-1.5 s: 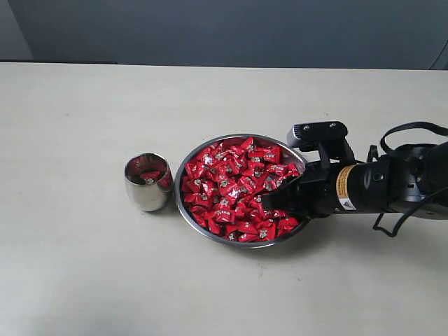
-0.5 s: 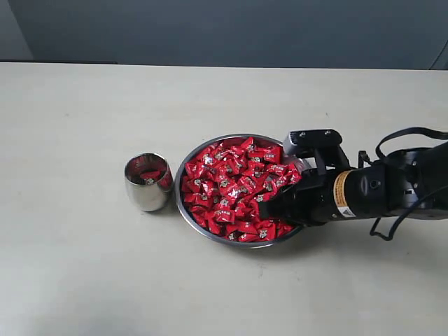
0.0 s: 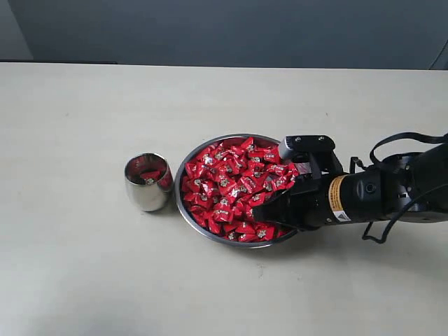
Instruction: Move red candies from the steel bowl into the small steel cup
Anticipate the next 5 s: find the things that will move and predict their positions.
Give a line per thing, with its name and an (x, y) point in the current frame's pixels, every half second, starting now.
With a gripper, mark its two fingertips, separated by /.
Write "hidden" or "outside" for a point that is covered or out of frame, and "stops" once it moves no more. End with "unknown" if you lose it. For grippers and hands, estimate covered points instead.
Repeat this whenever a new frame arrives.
red wrapped candy: (255, 208) (255, 209) (255, 211) (255, 211) (255, 211) (253, 213) (252, 213) (251, 213) (252, 213) (252, 209) (253, 194)
robot's right gripper: (257, 213)/(272, 211) (258, 209)/(273, 206) (269, 198)/(285, 194) (266, 202)/(282, 200) (260, 210)/(275, 208) (261, 209)/(277, 208) (258, 215)/(273, 213) (253, 214)/(268, 213) (260, 214)/(261, 214) (263, 214)/(263, 214) (275, 186)/(275, 186)

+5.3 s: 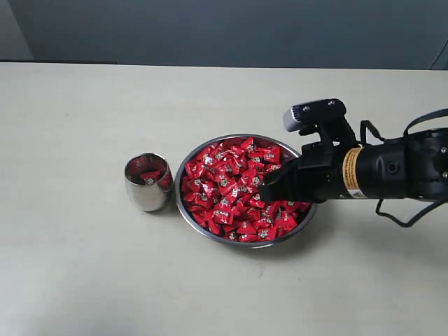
red wrapped candy: (255, 183) (222, 136) (164, 135) (150, 162) (145, 163) (142, 167) (144, 173) (147, 177) stops
robot's right gripper: (266, 177)/(266, 177) (227, 134)/(227, 134) (167, 132)/(167, 132) (157, 157)/(157, 157) (146, 157)/(147, 157) (141, 160)/(150, 151) (146, 153)/(147, 152) (204, 150)/(204, 150) (280, 154)/(280, 154) (282, 162)/(282, 161) (273, 153)/(273, 153)

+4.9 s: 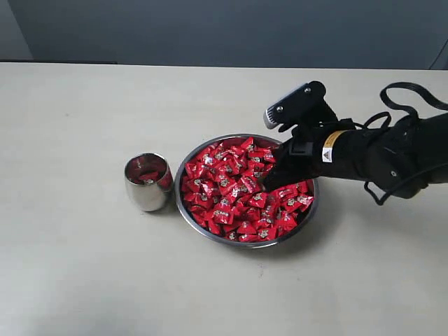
robot's right gripper: (275, 156)/(275, 156) (270, 161)/(270, 161) (263, 162)/(277, 154) (243, 168)/(261, 156) (238, 169)/(256, 157) (244, 172)/(262, 160) (243, 179)/(260, 168) (250, 175)/(255, 172) (252, 171)/(255, 169) (255, 157)/(255, 157) (256, 144)/(257, 144)

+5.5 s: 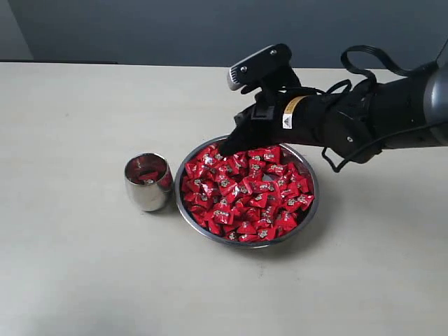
robot's right gripper: (233, 122)/(234, 122) (177, 116)/(178, 116) (133, 140)/(134, 140) (134, 151)/(134, 151) (127, 158)/(127, 158) (121, 160)/(131, 150) (204, 115)/(204, 114) (295, 123)/(295, 123) (302, 153)/(303, 153) (259, 174)/(259, 174) (244, 173)/(265, 162)

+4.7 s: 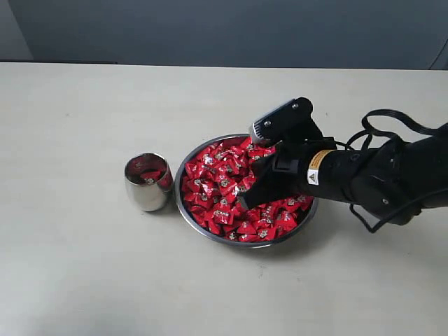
robot's right gripper: (254, 169)/(255, 169) (245, 174)/(262, 166) (235, 181)/(251, 174) (235, 185)/(252, 179) (228, 194)/(245, 185) (230, 193)/(245, 181) (224, 170)/(240, 158) (212, 183)/(228, 173) (206, 184)/(223, 175) (200, 183)/(217, 174) (210, 185)/(227, 176)

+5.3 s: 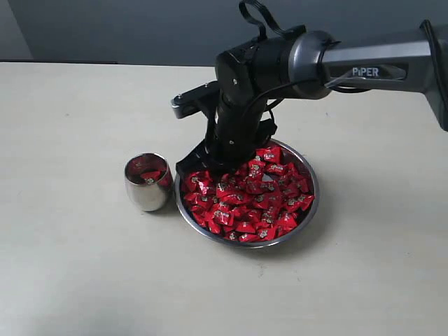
red wrapped candy: (225, 188) (225, 188) (226, 189) hidden hidden hidden hidden (178, 145) (158, 145) (147, 161) (144, 165)
robot's right gripper: (209, 184)/(225, 175) (208, 188)/(224, 180) (210, 195)/(226, 186) (210, 199)/(226, 190) (212, 198)/(228, 189) (218, 179)/(227, 174) (216, 156)/(225, 151) (180, 148)/(189, 143) (137, 144)/(147, 139) (126, 164)/(136, 159) (125, 162)/(134, 157)

